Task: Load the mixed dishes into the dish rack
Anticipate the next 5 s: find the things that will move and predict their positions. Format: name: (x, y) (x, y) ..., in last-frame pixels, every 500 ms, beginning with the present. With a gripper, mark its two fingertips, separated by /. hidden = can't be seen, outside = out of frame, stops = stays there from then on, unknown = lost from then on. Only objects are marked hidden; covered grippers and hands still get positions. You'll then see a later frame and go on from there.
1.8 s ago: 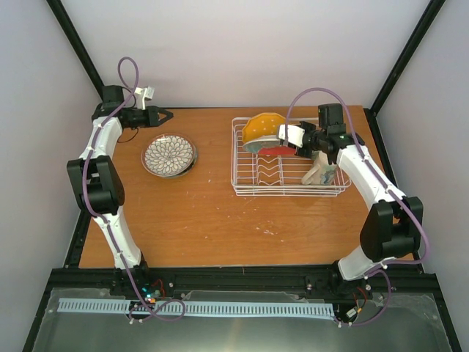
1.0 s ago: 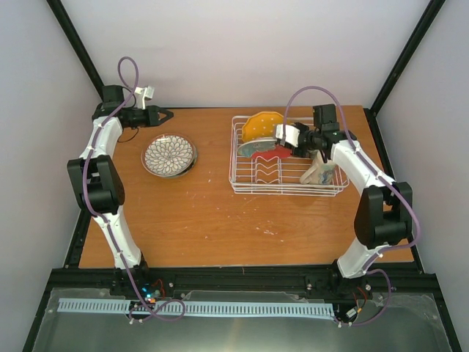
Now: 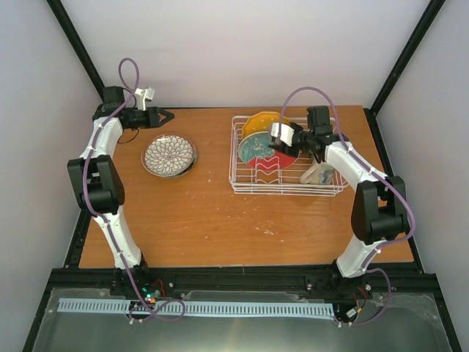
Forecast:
petal-patterned plate with brown rim: (169, 155) (169, 155) (169, 155) (169, 155) (170, 154) (171, 151) (168, 141) (176, 132) (184, 122) (194, 112) (201, 117)
robot's left gripper: (169, 117)/(173, 116) (164, 124)/(169, 123) (146, 143)/(152, 142) (136, 153)/(144, 152) (142, 155)/(147, 155) (147, 153)/(149, 153) (144, 133)/(145, 133) (151, 138)/(152, 138) (156, 116)/(156, 116) (164, 102)/(164, 102) (170, 106)/(171, 107)
robot's right gripper: (269, 147)/(272, 134) (270, 131)/(276, 117) (285, 92)/(300, 78) (288, 83)/(304, 72) (287, 84)/(302, 73) (286, 85)/(301, 74) (282, 86)/(296, 76) (266, 92)/(276, 84) (246, 101)/(251, 94) (230, 122)/(231, 114) (235, 126)/(234, 118)

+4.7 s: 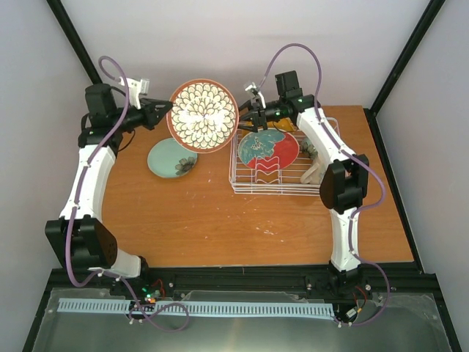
petal-patterned plate with brown rim: (203, 116) (199, 118) (199, 119) (211, 120) (222, 122) (230, 121) (240, 118) (250, 124) (259, 130) (265, 139) (265, 144)
robot's left gripper: (170, 104)/(171, 104) (167, 105)/(168, 105) (168, 105)/(169, 106) (177, 104)/(177, 104) (200, 104)/(201, 105) (210, 103)/(213, 105) (218, 104)/(224, 108) (223, 107)/(229, 112) (215, 112)/(223, 117) (170, 93)/(181, 96) (168, 96)/(179, 99)
robot's right gripper: (232, 126)/(231, 118) (236, 125)/(235, 116) (236, 124)/(234, 116) (232, 124)/(230, 117) (239, 125)/(239, 125) (252, 122)/(252, 121) (261, 115)/(262, 114) (280, 110)/(281, 108) (287, 115)/(288, 114) (292, 135)/(293, 134) (290, 136)/(291, 134)

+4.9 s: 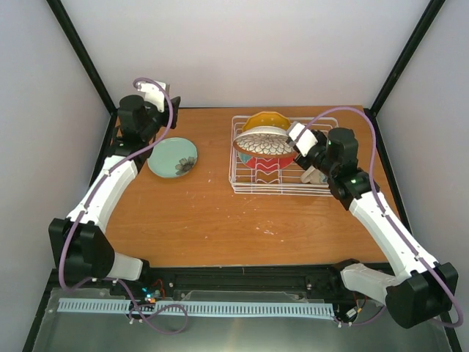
petal-patterned plate with brown rim: (265, 142) (265, 151) (265, 153) (265, 156) (266, 160) stops
robot's left gripper: (168, 96)/(179, 98) (167, 98)/(177, 100) (167, 98)/(177, 100) (167, 99)/(178, 102) (167, 100)/(178, 102) (166, 101)/(179, 103) (145, 100)/(162, 102) (125, 128)/(138, 125) (137, 154)/(148, 150) (139, 162)/(149, 159) (145, 165)/(153, 162)
robot's right gripper: (291, 135)/(292, 134) (289, 143)/(290, 142) (283, 143)/(284, 142) (285, 148)/(286, 147) (283, 152)/(284, 151) (277, 150)/(283, 143) (276, 141)/(290, 128) (284, 117)/(305, 103) (282, 120)/(303, 105) stops

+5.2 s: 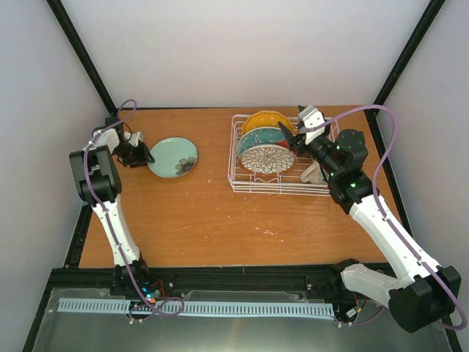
mint green plate with flower: (172, 158) (176, 157) (183, 156) (182, 146) (184, 123) (205, 121) (245, 145) (257, 155) (270, 164) stops
robot's left gripper: (147, 165)/(154, 161) (157, 160)/(159, 159) (162, 157)/(163, 156) (159, 144)/(160, 143) (158, 119)/(159, 119) (168, 117)/(169, 119) (224, 135)/(225, 137) (239, 143)/(240, 145) (251, 153)/(252, 155) (251, 156)/(252, 158) (254, 148)/(259, 156)
robot's right gripper: (280, 122)/(299, 107) (279, 122)/(298, 107) (277, 123)/(296, 108) (274, 123)/(291, 109) (267, 122)/(283, 109) (278, 108)/(297, 99) (309, 104)/(330, 103) (320, 107)/(340, 108) (324, 107)/(344, 108) stops

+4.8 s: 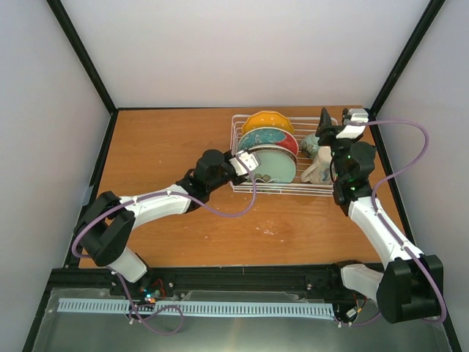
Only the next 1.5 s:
robot's left gripper: (254, 154)/(256, 159) (250, 142)/(257, 152) (167, 85)/(194, 93) (120, 101)/(147, 100)
robot's right gripper: (324, 109)/(344, 109) (324, 109)/(345, 110) (326, 131)/(349, 132) (331, 142)/(351, 144)

